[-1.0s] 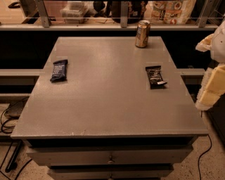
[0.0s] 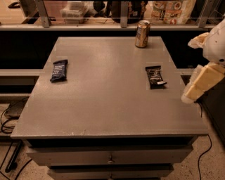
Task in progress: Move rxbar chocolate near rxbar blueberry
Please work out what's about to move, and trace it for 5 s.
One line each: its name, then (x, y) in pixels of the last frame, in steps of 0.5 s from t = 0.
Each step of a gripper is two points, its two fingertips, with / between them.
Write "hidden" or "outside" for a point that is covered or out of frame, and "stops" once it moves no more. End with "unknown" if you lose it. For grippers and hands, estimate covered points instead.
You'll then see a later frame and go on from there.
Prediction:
black rxbar chocolate wrapper: (155, 77) (155, 77) (155, 77) (155, 77) (155, 77) (155, 77) (155, 77) (155, 77) (154, 79) (153, 79) (149, 76)
robot gripper: (185, 100)/(188, 45) (175, 95)/(182, 41) (167, 91)/(177, 43) (160, 89)/(172, 48) (154, 89)/(166, 52) (151, 90)/(163, 57) (148, 91)/(159, 62) (146, 91)/(155, 66) (146, 89)/(150, 70) (145, 85)/(146, 74) (142, 81)/(143, 71)

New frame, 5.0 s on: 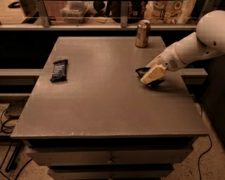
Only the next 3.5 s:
black rxbar chocolate wrapper: (149, 76) (136, 65) (115, 53) (104, 56) (92, 58) (81, 65) (75, 71) (75, 74)
robot gripper: (142, 81)/(143, 71) (130, 62)/(131, 53) (115, 41)/(115, 37) (103, 44)/(103, 40) (92, 47)/(92, 43) (81, 54)/(81, 50) (75, 59)/(75, 56) (70, 63)/(72, 53)

